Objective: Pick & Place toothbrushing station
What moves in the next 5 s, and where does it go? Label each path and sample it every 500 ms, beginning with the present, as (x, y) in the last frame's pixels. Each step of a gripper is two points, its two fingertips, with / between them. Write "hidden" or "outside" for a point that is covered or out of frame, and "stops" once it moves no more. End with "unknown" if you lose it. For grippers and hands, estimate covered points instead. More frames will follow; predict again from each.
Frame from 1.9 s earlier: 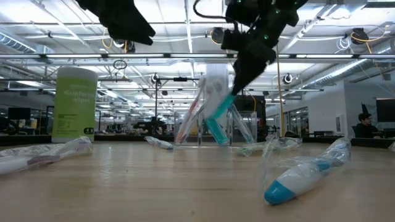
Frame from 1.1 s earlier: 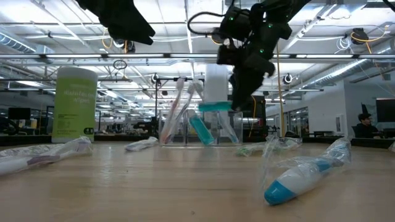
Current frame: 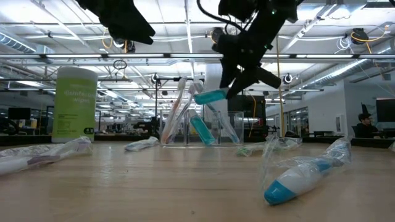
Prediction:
teal mouthwash bottle: (213, 96) (204, 88) (212, 106) (208, 121) (204, 125) stops
wrapped orange toothbrush: (173, 111) (173, 111) (178, 111) (181, 111) stops
wrapped light blue toothbrush: (217, 112) (217, 112) (221, 113) (226, 112) stops
robot's right gripper: (226, 97)/(221, 93) (218, 84)/(212, 79) (219, 98)/(212, 95) (214, 107)/(205, 102) (204, 99)/(196, 91) (212, 70)/(209, 61) (254, 58)/(249, 59) (271, 110)/(269, 111) (278, 126)/(279, 127) (285, 128)/(282, 130) (296, 141)/(285, 138)

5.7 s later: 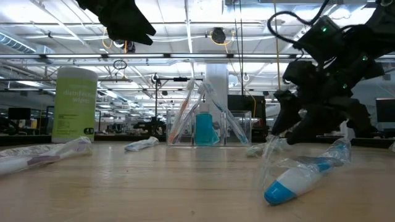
wrapped green toothbrush: (273, 147) (269, 148) (269, 147) (248, 97) (245, 82) (245, 74) (247, 90) (245, 106) stops
robot's right gripper: (285, 141)/(272, 135) (287, 156)/(280, 153) (281, 147)/(280, 146) (260, 89)/(260, 89) (254, 63)/(254, 63) (255, 58)/(255, 58) (260, 75)/(260, 75) (252, 89)/(252, 89) (245, 94)/(243, 92) (249, 95)/(241, 88) (262, 96)/(254, 89)

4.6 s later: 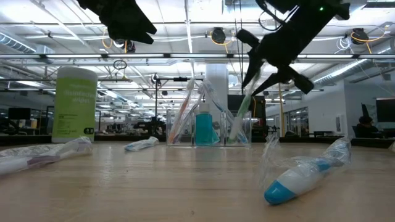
wrapped purple toothbrush: hidden hidden hidden hidden hidden hidden hidden hidden (6, 146) (25, 124) (66, 100)
robot's left gripper: (154, 42)/(156, 32) (153, 43)/(156, 32) (138, 66)/(143, 55) (119, 91)/(128, 78) outside/(29, 91) outside outside outside outside outside (95, 83)/(96, 83)
robot's right gripper: (251, 95)/(244, 87) (263, 94)/(255, 88) (262, 74)/(259, 72) (264, 53)/(264, 56) (265, 51)/(264, 56) (265, 51)/(264, 55) (261, 56)/(262, 60) stops

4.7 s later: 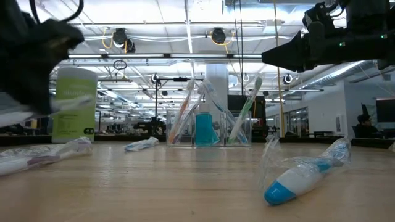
wrapped purple toothbrush: (36, 111) (85, 93) (135, 74) (185, 55) (193, 83) (192, 107) (192, 108) (193, 109) stops
robot's left gripper: (41, 115)/(43, 114) (131, 65)/(132, 63) (180, 32)/(181, 31) (187, 55)/(187, 55) (197, 87)/(198, 87) (193, 107)/(193, 107) (190, 110)/(195, 108) (192, 111)/(197, 109) (192, 112)/(197, 110) (191, 107)/(199, 103) (187, 80)/(195, 69)

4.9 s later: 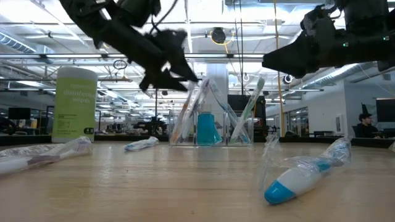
teal mouthwash bottle: hidden hidden hidden hidden hidden hidden hidden hidden hidden (390, 90) (331, 90)
robot's left gripper: (187, 90)/(197, 81) (186, 50)/(190, 38) (185, 51)/(190, 39) (183, 56)/(188, 45) stops
robot's right gripper: (263, 58)/(262, 64) (264, 34)/(259, 48) (340, 22)/(332, 52) outside outside outside outside outside outside outside (308, 73)/(309, 81)

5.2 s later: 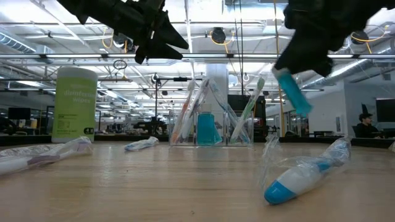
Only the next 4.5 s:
teal mouthwash bottle: (206, 125) (206, 125) (206, 125) (206, 125) (214, 125) (221, 125) (225, 125) stops
teal mouthwash bottle: (210, 128) (210, 128) (210, 128) (210, 128) (218, 127) (225, 127) (229, 127) stops
teal mouthwash bottle: (292, 90) (241, 65) (220, 91) (218, 102) (225, 114) (231, 121) (235, 123) stops
clear acrylic organizer: (211, 128) (211, 128) (211, 128) (211, 128) (220, 128) (227, 128) (231, 128) stops
wrapped orange toothbrush: (183, 112) (183, 112) (183, 112) (183, 112) (191, 112) (198, 112) (201, 112) stops
wrapped white toothbrush: (193, 113) (193, 113) (193, 113) (193, 113) (200, 113) (206, 113) (209, 113) stops
wrapped light blue toothbrush: (229, 112) (229, 112) (229, 112) (230, 112) (238, 112) (244, 112) (246, 112) stops
wrapped green toothbrush: (248, 110) (248, 110) (248, 110) (247, 111) (255, 112) (261, 112) stops
wrapped purple toothbrush: (195, 110) (195, 110) (195, 110) (195, 110) (202, 110) (208, 110) (211, 110) stops
robot's left gripper: (182, 57)/(188, 47) (182, 57)/(188, 47) (181, 60)/(186, 51) (179, 62)/(185, 53) (179, 62)/(184, 53) (179, 62)/(185, 53) (179, 62)/(185, 53) (179, 63)/(184, 54) stops
robot's right gripper: (276, 67)/(277, 74) (236, 47)/(238, 51) (215, 74)/(218, 76) (214, 86)/(215, 88) (221, 98)/(222, 100) (227, 107)/(228, 108) (225, 105)/(228, 105) (224, 75)/(226, 78) (268, 81)/(265, 93) (348, 95)/(347, 113)

